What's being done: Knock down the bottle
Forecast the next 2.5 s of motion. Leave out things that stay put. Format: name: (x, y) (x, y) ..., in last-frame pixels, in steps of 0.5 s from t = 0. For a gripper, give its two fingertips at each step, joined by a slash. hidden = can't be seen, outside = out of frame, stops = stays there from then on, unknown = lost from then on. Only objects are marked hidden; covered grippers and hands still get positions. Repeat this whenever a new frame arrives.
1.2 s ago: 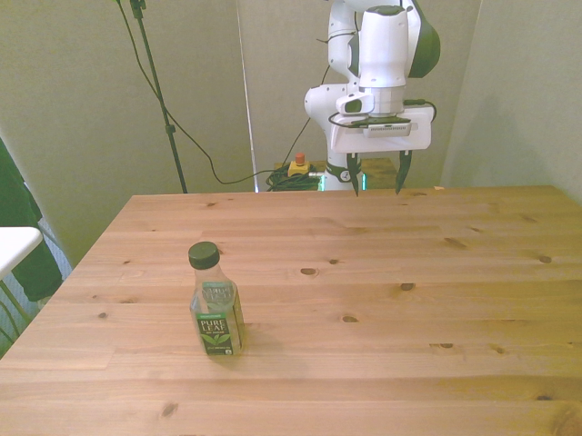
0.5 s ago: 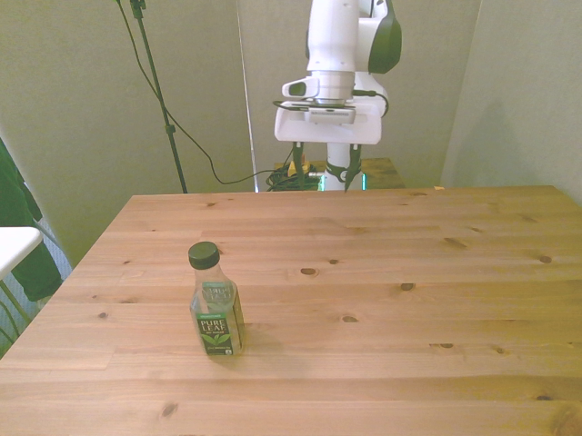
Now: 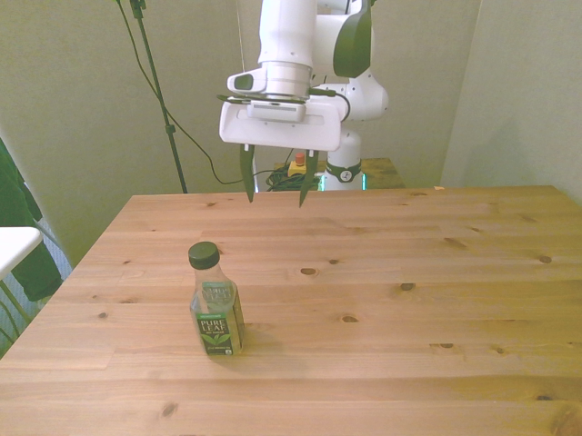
clear Pure Leaf bottle with green cap: (216, 304) (216, 304) (216, 304) (215, 306) (212, 315) (205, 339)
robot gripper: (251, 203)/(300, 207) (193, 211)/(233, 218) (189, 232)/(210, 235) (198, 249)/(205, 251) (199, 274)/(203, 275) (184, 306)/(189, 307)

